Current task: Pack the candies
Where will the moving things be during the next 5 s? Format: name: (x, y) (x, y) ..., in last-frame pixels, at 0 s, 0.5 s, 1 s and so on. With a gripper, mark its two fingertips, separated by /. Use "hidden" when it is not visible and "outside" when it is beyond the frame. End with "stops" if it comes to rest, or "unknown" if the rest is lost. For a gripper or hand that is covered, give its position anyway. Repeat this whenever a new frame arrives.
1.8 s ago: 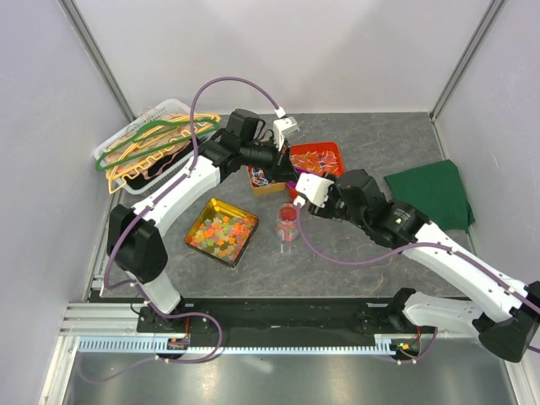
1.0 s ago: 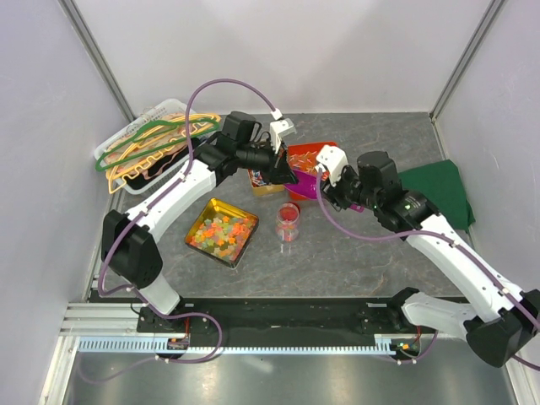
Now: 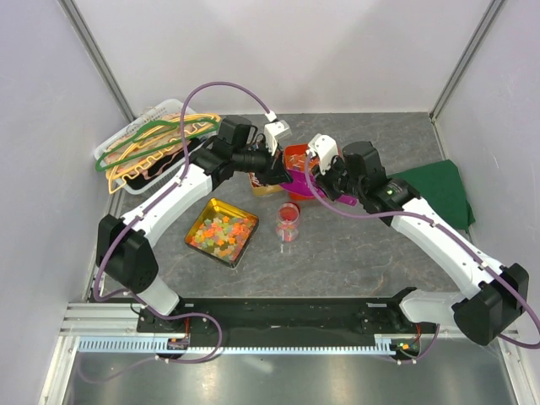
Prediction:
robot's left gripper: (293, 180)/(293, 180) (296, 182)/(296, 182) (294, 181)/(294, 181) (293, 179)/(293, 179) (294, 181)/(294, 181) (293, 181)/(293, 181) (294, 182)/(294, 182) (293, 182)/(293, 182) (287, 172)/(293, 183) (237, 149)/(250, 164) (215, 180)/(230, 191)
robot's right gripper: (315, 183)/(317, 180) (310, 192)/(327, 171) (318, 190)/(339, 163) (320, 209)/(335, 182) (317, 204)/(327, 183) (316, 198)/(324, 183) (319, 198)/(325, 185) (316, 197)/(319, 191) (320, 196)/(323, 190) (323, 195)/(326, 188) (324, 189)/(328, 182)

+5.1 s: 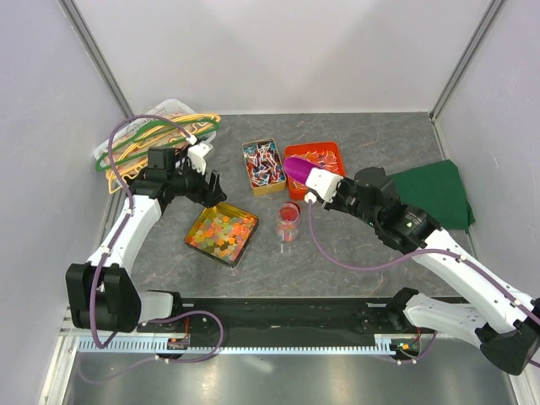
purple plastic scoop: (314, 178) (312, 176) (311, 176) (309, 177) (295, 181) (265, 203) (254, 208) (242, 195) (237, 202) (239, 210) (240, 215)
gold tin of colorful candies: (222, 232) (222, 232) (222, 232) (222, 232) (219, 231) (212, 229) (213, 220) (216, 222) (218, 224) stops
robot's left gripper: (210, 186)/(226, 197) (197, 197)/(215, 209) (195, 204)/(215, 217) (197, 203)/(212, 213) (203, 208)/(207, 210) (206, 205)/(206, 205) (208, 195)/(208, 195) (210, 198)/(210, 198) (212, 199)/(212, 199) (213, 201)/(213, 201) (213, 203)/(213, 203)
robot's right gripper: (327, 187)/(330, 180) (327, 184)/(330, 178) (326, 186)/(329, 179) (323, 187)/(326, 181) (312, 186)/(314, 179) (275, 206)/(274, 199) (262, 208)/(259, 202) (250, 193)/(246, 189) (245, 197)/(239, 193) (253, 202)/(247, 200) (254, 208)/(248, 206)

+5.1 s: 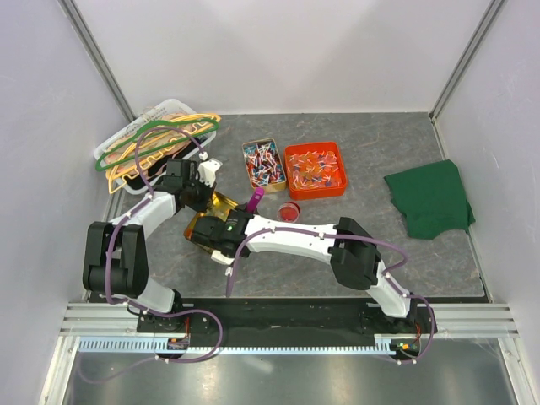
purple plastic scoop: (240, 215) (239, 218) (236, 222) (234, 222) (231, 228) (228, 230) (222, 233) (218, 234) stops
gold tin of colorful candies: (218, 227) (218, 227) (219, 228) (219, 230) (218, 229) (216, 229) (210, 227) (207, 228) (207, 228) (210, 227) (212, 226)
robot's left gripper: (213, 204)/(213, 204) (215, 203)/(215, 203) (213, 204)/(213, 204) (211, 206)/(211, 206) (210, 205)/(210, 205) (208, 205)/(208, 205) (199, 204)/(199, 204) (195, 205)/(195, 205) (195, 207)/(195, 207) (196, 207)/(196, 207) (199, 203)/(199, 203)
robot's right gripper: (254, 209)/(248, 206) (253, 220)/(247, 217) (248, 227)/(242, 224) (251, 231)/(246, 226) (247, 231)/(244, 225) (241, 232)/(239, 227) (234, 232)/(232, 226) (229, 234)/(227, 228) (220, 237)/(218, 231) (221, 237)/(220, 231) (230, 236)/(230, 230)

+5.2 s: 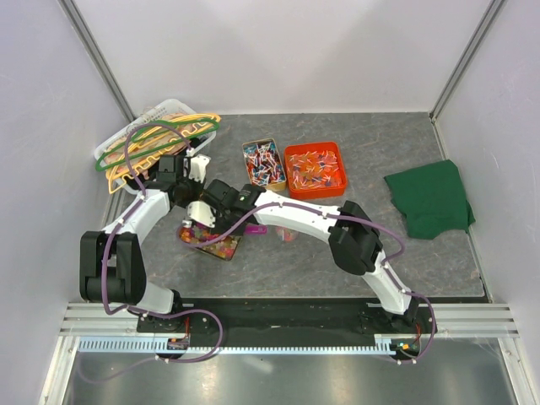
purple plastic scoop: (219, 230) (221, 228) (222, 231) (220, 226) (245, 213) (278, 198) (312, 184) (315, 201) (318, 204) (315, 202) (314, 201)
robot's right gripper: (233, 234)/(233, 228) (234, 232)/(235, 226) (234, 236)/(234, 230) (235, 236)/(234, 230) (271, 183)/(271, 176) (303, 186)/(304, 179) (324, 189)/(325, 183) (332, 204)/(331, 197) (334, 207)/(332, 200) (333, 203)/(331, 196) (333, 201)/(331, 194)

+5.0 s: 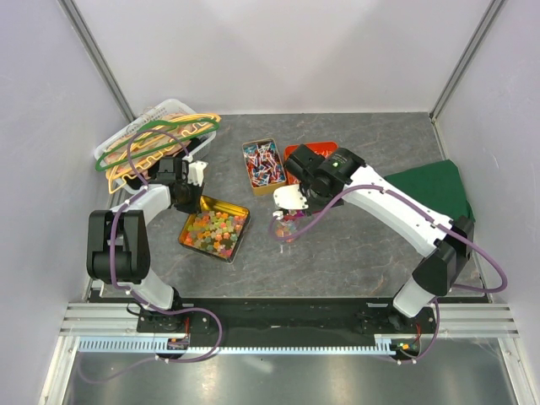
purple plastic scoop: (315, 202) (312, 199) (311, 197) (313, 195) (312, 193) (298, 189) (284, 185) (272, 183) (268, 188) (267, 188) (271, 181)
robot's left gripper: (200, 210)/(200, 210) (197, 210)/(197, 210) (196, 210)/(196, 210) (196, 210)/(196, 210) (197, 209)/(197, 209) (199, 208)/(199, 208) (203, 201)/(203, 201) (198, 197)/(198, 197) stops
robot's right gripper: (333, 201)/(331, 194) (329, 199)/(327, 193) (329, 195)/(327, 189) (329, 195)/(327, 188) (330, 181)/(328, 174) (288, 167)/(284, 161) (285, 165)/(282, 159) (286, 177)/(282, 171) (277, 190)/(274, 184) (273, 197)/(271, 191) (277, 193)/(275, 187)

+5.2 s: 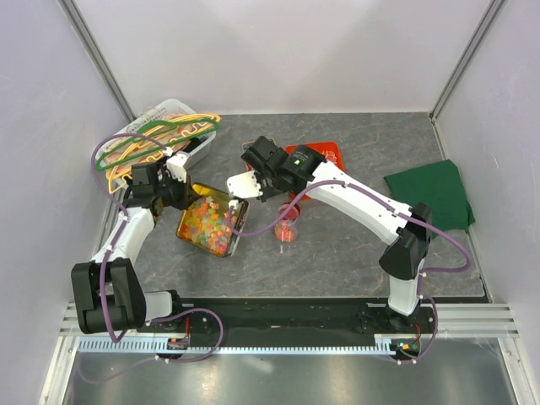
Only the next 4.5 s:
purple plastic scoop: (272, 179) (260, 181) (239, 189) (230, 202) (223, 214) (224, 212) (226, 211) (227, 217) (220, 227) (219, 229)
gold tin of colorful candies: (212, 220) (210, 221) (205, 223) (206, 225) (207, 227) (208, 228) (209, 230) (210, 231) (206, 231) (206, 226)
robot's left gripper: (198, 196)/(198, 196) (194, 199)/(194, 199) (189, 204)/(189, 204) (192, 208)/(192, 208) (192, 209)/(192, 209) (196, 210)/(196, 210) (196, 211)/(196, 211) (197, 211)/(197, 211) (191, 213)/(191, 213) (186, 206)/(186, 206)
robot's right gripper: (282, 181)/(280, 174) (271, 166)/(268, 160) (248, 183)/(244, 178) (242, 201)/(237, 197) (240, 206)/(234, 202) (244, 208)/(238, 205) (241, 211)/(236, 207) (244, 221)/(240, 216) (237, 234)/(233, 229) (235, 232)/(232, 227)

